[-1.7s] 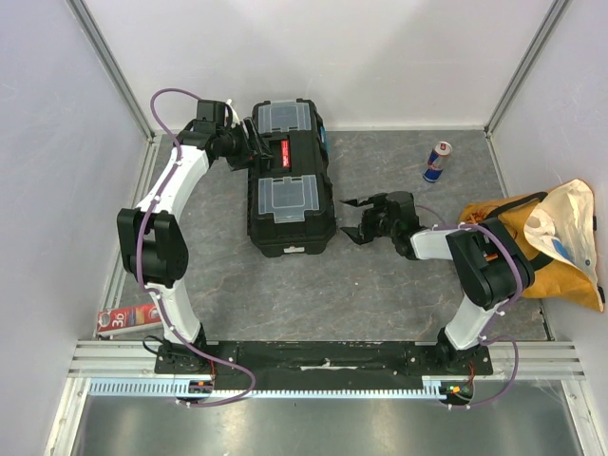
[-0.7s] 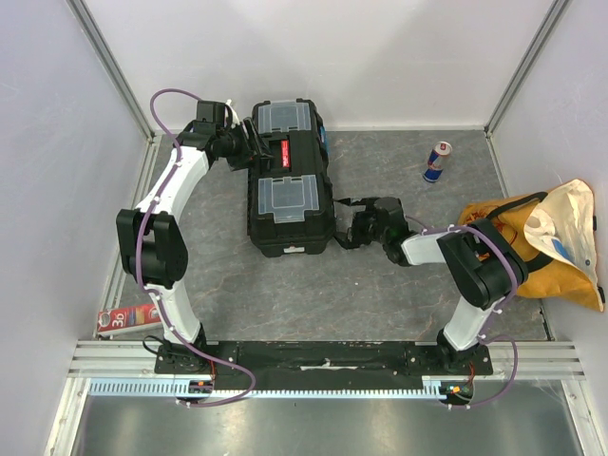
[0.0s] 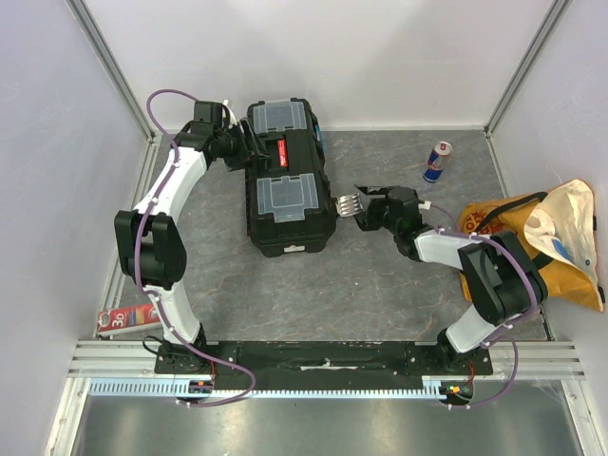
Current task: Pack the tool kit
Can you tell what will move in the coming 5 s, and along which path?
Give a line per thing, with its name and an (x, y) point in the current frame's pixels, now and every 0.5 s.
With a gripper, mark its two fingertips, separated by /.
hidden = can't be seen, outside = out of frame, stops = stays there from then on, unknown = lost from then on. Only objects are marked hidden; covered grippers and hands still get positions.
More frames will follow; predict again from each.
robot's right gripper: (356, 187)/(353, 209) (339, 179)/(343, 195) (339, 200)/(344, 227) (330, 197)/(328, 226) (333, 199)/(331, 226) (342, 211)/(343, 222) (344, 209)/(344, 209) (348, 195)/(348, 195) (344, 198)/(344, 198) (338, 202)/(338, 202) (325, 200)/(334, 201)

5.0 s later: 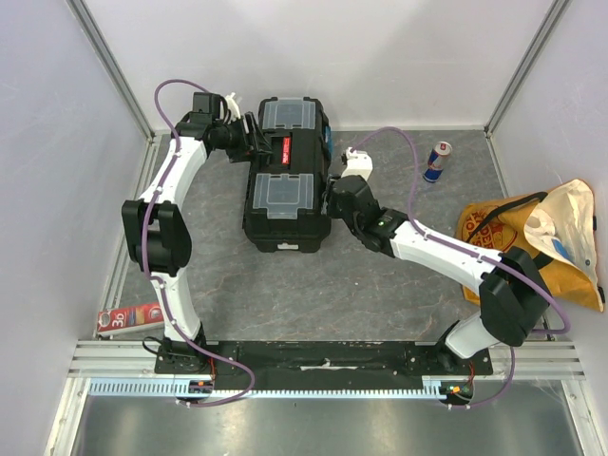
robot's left gripper: (259, 158)/(274, 152) (259, 158)/(274, 152) (259, 158)/(274, 152) (258, 157)/(273, 152) (258, 156)/(272, 151) (257, 156)/(272, 151) (254, 150)/(274, 144) (249, 172)/(270, 166) (249, 188)/(267, 183) (251, 190)/(264, 185) (253, 191)/(263, 185)
robot's right gripper: (322, 197)/(334, 197) (322, 195)/(331, 196) (321, 190)/(337, 193) (306, 185)/(320, 188) (309, 183)/(316, 185) (313, 178)/(323, 182) (344, 171)/(361, 176) (347, 215)/(351, 215) (335, 219)/(337, 219) (331, 221)/(331, 221) (328, 222)/(328, 222)

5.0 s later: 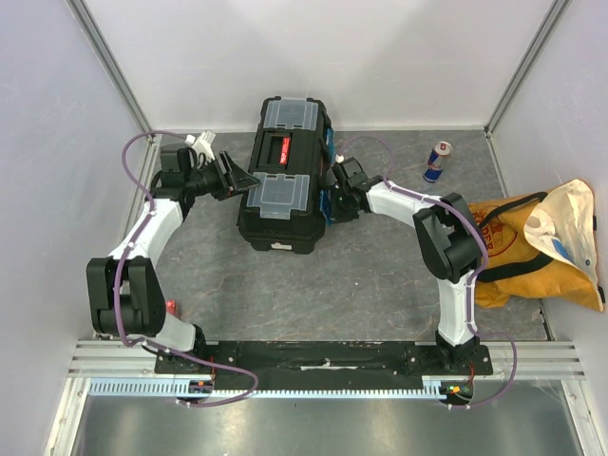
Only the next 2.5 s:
robot's left gripper: (254, 191)/(263, 185) (252, 181)/(261, 175) (238, 194)/(249, 186) (197, 195)/(220, 185) (177, 215)/(204, 205) (174, 219)/(203, 208)
robot's right gripper: (327, 222)/(327, 222) (322, 217)/(322, 217) (357, 192)/(368, 197) (414, 175)/(446, 193) (450, 173)/(484, 192) (459, 164)/(494, 184)

